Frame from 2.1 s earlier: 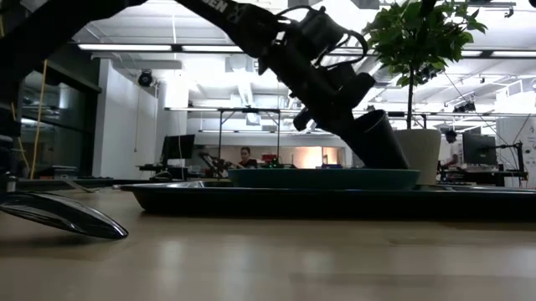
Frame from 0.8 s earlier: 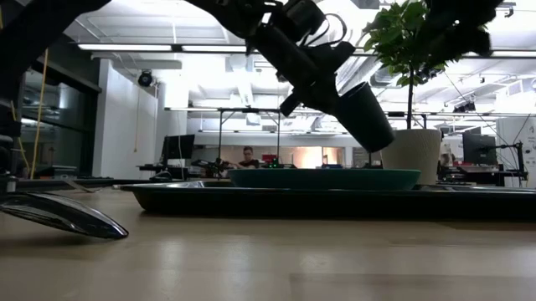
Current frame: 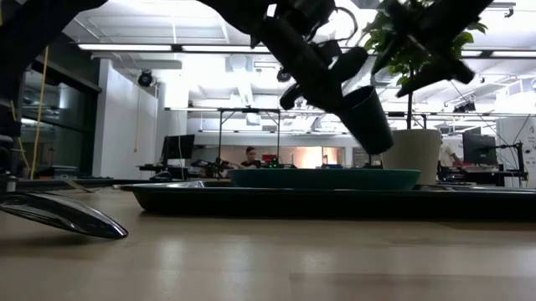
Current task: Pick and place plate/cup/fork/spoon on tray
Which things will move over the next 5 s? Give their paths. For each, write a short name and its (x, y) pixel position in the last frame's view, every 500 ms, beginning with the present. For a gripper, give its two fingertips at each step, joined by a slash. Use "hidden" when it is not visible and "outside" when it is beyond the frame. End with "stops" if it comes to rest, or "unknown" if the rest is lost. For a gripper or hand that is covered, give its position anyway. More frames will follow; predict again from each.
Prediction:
black cup: (367, 120) (380, 138) (392, 156) (405, 173) (402, 173) (399, 172) (398, 170) (406, 160) (413, 151) (406, 157) (402, 163)
robot's left gripper: (345, 115)/(345, 115) (350, 118)/(350, 118) (350, 119)/(353, 118) (349, 120)/(356, 118) (304, 71)/(309, 66) (261, 38)/(264, 29) (259, 36)/(262, 27) (259, 36)/(262, 27) (259, 36)/(262, 27) (261, 31)/(263, 21) (262, 17)/(264, 6)
robot's right gripper: (373, 76)/(396, 95) (364, 110)/(391, 124) (377, 121)/(390, 126) (384, 124)/(385, 124) (445, 109)/(453, 113) (408, 126)/(423, 147) (400, 143)/(415, 161) (397, 122)/(398, 124) (411, 90)/(411, 90) (394, 134)/(394, 134) (388, 145)/(388, 145)

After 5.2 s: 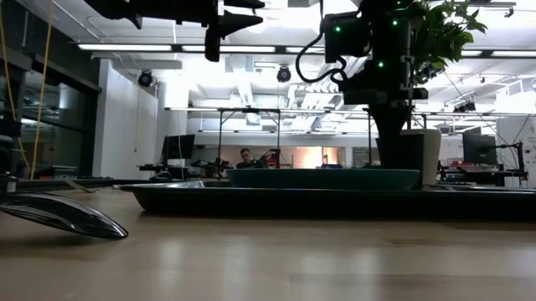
fork with pink handle: (100, 187) (100, 187) (100, 187) (100, 187) (100, 187) (100, 187) (100, 187) (100, 187) (100, 187) (100, 187) (146, 129)
robot's left gripper: (262, 18)/(264, 6) (262, 17)/(264, 6) (263, 6)/outside (249, 6)/outside outside outside (132, 124)/(138, 124) (104, 179)/(112, 181) (105, 191)/(113, 193) (112, 190)/(113, 191) (145, 144)/(145, 144)
robot's right gripper: (388, 145)/(389, 145) (384, 132)/(391, 130) (374, 65)/(386, 75) outside/(371, 17) outside/(370, 5) outside/(370, 3) outside/(369, 5) outside/(369, 7) outside/(369, 8) outside/(369, 8) outside/(369, 4)

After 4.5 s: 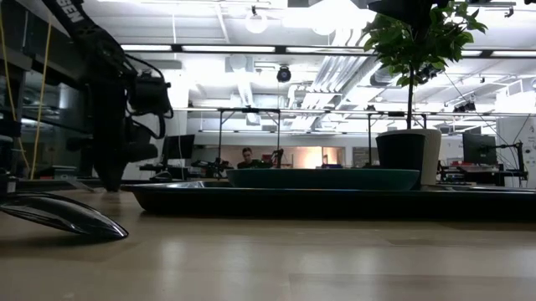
fork with pink handle: (100, 187) (146, 129) (192, 69) (265, 17) (268, 6) (273, 3) (280, 2) (287, 4) (324, 15) hidden hidden
robot's left gripper: (112, 190)/(113, 191) (145, 144)/(145, 144) (198, 73)/(198, 73) (278, 11)/(278, 11) outside outside outside outside outside (254, 4)/outside outside
robot's right gripper: outside/(369, 8) outside/(369, 4) outside/(352, 15) (315, 12)/(321, 41) outside/(308, 15) outside outside outside outside outside outside

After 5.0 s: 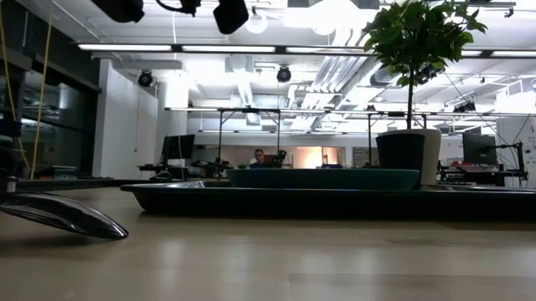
fork with pink handle: hidden hidden hidden (223, 2) (212, 20) (190, 90) (196, 154) (212, 181) (209, 190) stops
robot's left gripper: outside outside outside outside (228, 22)/(228, 22) (215, 85)/(215, 85) (217, 153)/(217, 153) (230, 169)/(230, 169) (225, 189)/(225, 189) (226, 192)/(227, 191) (223, 195)/(228, 191)
robot's right gripper: outside outside outside outside outside outside outside/(393, 7) stops

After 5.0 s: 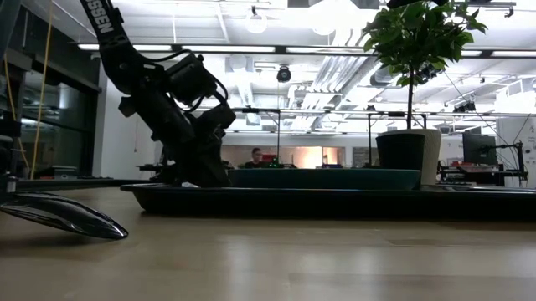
fork with pink handle: (209, 191) (209, 191) (209, 191) (224, 190) (229, 190) (229, 190) (224, 189) (222, 188) (223, 189) (229, 190) (229, 190)
dark metal tray: (337, 201) (337, 201) (337, 201) (352, 201) stops
teal plate: (324, 180) (324, 180) (324, 180) (336, 181) (343, 181) stops
robot's left gripper: (223, 195)/(228, 191) (225, 179)/(231, 172) (181, 157)/(181, 157) (178, 179)/(178, 179) (198, 185)/(198, 185) (202, 196)/(202, 196) (208, 194)/(208, 194) (189, 193)/(189, 193) (197, 202)/(197, 202) (210, 191)/(210, 191) (184, 108)/(184, 108)

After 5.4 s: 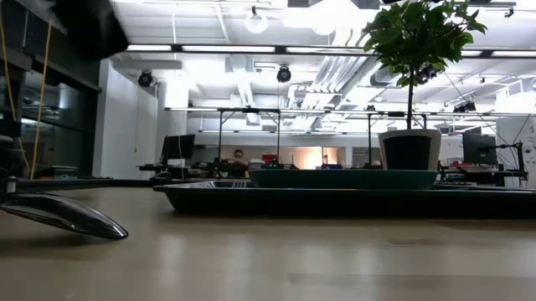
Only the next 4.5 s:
shiny metal spoon: (52, 213) (52, 213) (52, 213) (52, 213) (67, 162) hidden hidden hidden hidden hidden
robot's left gripper: (108, 34)/(102, 22) (14, 55)/outside outside outside outside outside outside outside outside outside
robot's right gripper: outside/(385, 3) outside/(385, 4) outside/(390, 9) outside/(395, 13) outside/(395, 13) outside/(391, 6) outside outside outside outside

